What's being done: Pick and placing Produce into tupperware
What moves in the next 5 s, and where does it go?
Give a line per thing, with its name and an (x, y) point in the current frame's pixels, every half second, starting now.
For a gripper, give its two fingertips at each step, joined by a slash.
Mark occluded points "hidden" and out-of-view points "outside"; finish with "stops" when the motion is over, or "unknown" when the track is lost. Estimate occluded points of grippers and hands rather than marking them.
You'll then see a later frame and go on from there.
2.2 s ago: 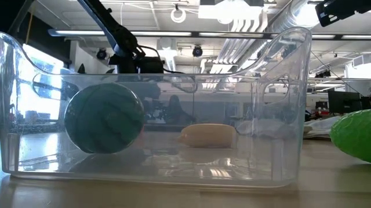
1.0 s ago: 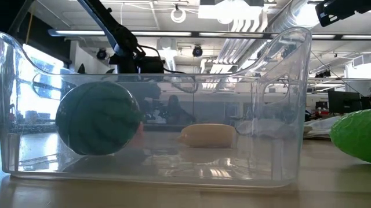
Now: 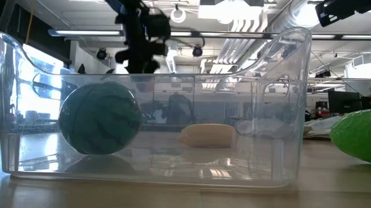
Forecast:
clear plastic bin: (154, 120) (154, 120) (154, 120) (154, 120) (154, 120) (154, 120) (154, 120) (155, 116) (156, 101) (152, 101) (146, 101)
green toy watermelon: (100, 118) (103, 118) (101, 118) (101, 118) (102, 118) (102, 118) (101, 118) (101, 118) (110, 117) (108, 117) (104, 117)
orange toy pumpkin: (143, 84) (155, 39) (159, 25) (174, 39) (191, 57) (200, 81) (189, 100) (185, 114) (190, 124) (188, 124) (182, 124)
robot's left gripper: (152, 83)/(146, 82) (166, 35)/(157, 34) (172, 26)/(161, 21) (196, 30)/(177, 20) (225, 57)/(194, 47) (222, 86)/(186, 79) (211, 109)/(174, 106) (208, 127)/(169, 128) (212, 129)/(173, 130) (208, 130)/(171, 131) (204, 131)/(157, 133)

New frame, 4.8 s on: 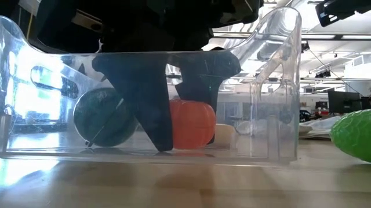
clear plastic bin: (150, 101) (141, 101) (136, 120) stops
green toy watermelon: (106, 117) (101, 117) (93, 119) (91, 119) (91, 119) (90, 119) (90, 119) (90, 119) (90, 119) (90, 119) (87, 119)
orange toy pumpkin: (187, 124) (174, 125) (164, 130) (162, 130) stops
yellow toy banana bunch: (208, 136) (208, 136) (208, 136) (208, 136) (208, 136) (208, 136) (208, 136) (207, 136) (205, 135) (203, 135) (200, 135)
robot's left gripper: (208, 130)/(169, 131) (203, 131)/(158, 132) (205, 115)/(164, 113) (215, 79)/(181, 70) (230, 32)/(219, 21) (233, 41)/(236, 28) (240, 67)/(253, 53) (232, 96)/(246, 90) (223, 110)/(236, 106) (215, 126)/(229, 121) (199, 125)/(209, 122)

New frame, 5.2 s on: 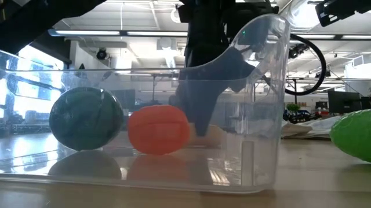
yellow toy banana bunch: (198, 135) (197, 134) (197, 134) (198, 133) (200, 130) (202, 126) (199, 75) (185, 12) (162, 0) (183, 22) (184, 75)
robot's left gripper: (194, 125)/(202, 122) (204, 129)/(208, 126) (198, 129)/(201, 127) (200, 129)/(202, 128) (200, 129)/(202, 128) (201, 124)/(204, 123) (205, 73)/(207, 70) (189, 10)/(185, 2) outside (182, 31)/(163, 11) (189, 75)/(168, 58)

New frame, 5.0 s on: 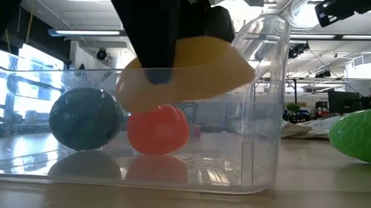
clear plastic bin: (133, 120) (134, 119) (134, 119) (133, 116) (130, 115) (127, 114) (124, 115) (121, 120) stops
green toy watermelon: (86, 119) (86, 119) (86, 119) (85, 119) (82, 118) (80, 118) (78, 118) (73, 118) (68, 118) stops
orange toy pumpkin: (158, 130) (172, 130) (180, 129) hidden hidden hidden hidden (153, 130) stops
yellow toy banana bunch: (184, 75) (187, 110) (194, 119) (193, 127) (188, 131) (186, 134) (180, 138) (172, 140) (174, 140) stops
robot's left gripper: (189, 75)/(168, 58) (190, 114)/(168, 104) (198, 115)/(179, 108) (196, 128)/(177, 125) (190, 129)/(173, 126) (189, 129)/(172, 126) (188, 131)/(152, 125) (188, 85)/(162, 62) (200, 39)/(190, 22) (191, 38)/(186, 34) (169, 57)/(167, 56)

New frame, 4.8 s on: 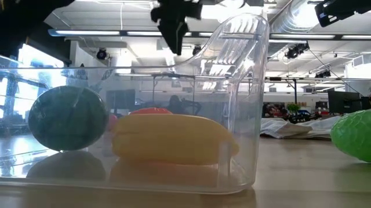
robot's left gripper: (180, 48)/(176, 47) (153, 66)/(152, 66) (128, 91)/(129, 91) (119, 100)/(120, 102) (116, 105)/(117, 108) (115, 105)/(117, 108) (112, 107)/(114, 110) (111, 113)/(113, 117) (112, 117)/(114, 120) stops

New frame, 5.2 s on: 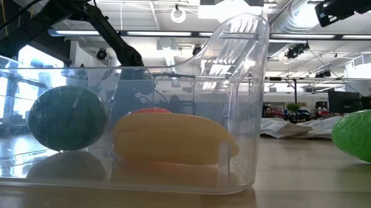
red toy apple: hidden hidden hidden hidden hidden (132, 100) (155, 69) (178, 49) (181, 10) (152, 0) (142, 3)
robot's left gripper: (112, 117)/(114, 119) (112, 117)/(114, 119) (111, 117)/(113, 119) (110, 116)/(112, 119) (111, 112)/(113, 114) (125, 90)/(127, 92) (155, 63)/(156, 64) (181, 46)/(175, 46) (187, 13)/(179, 4) outside (167, 8)/outside

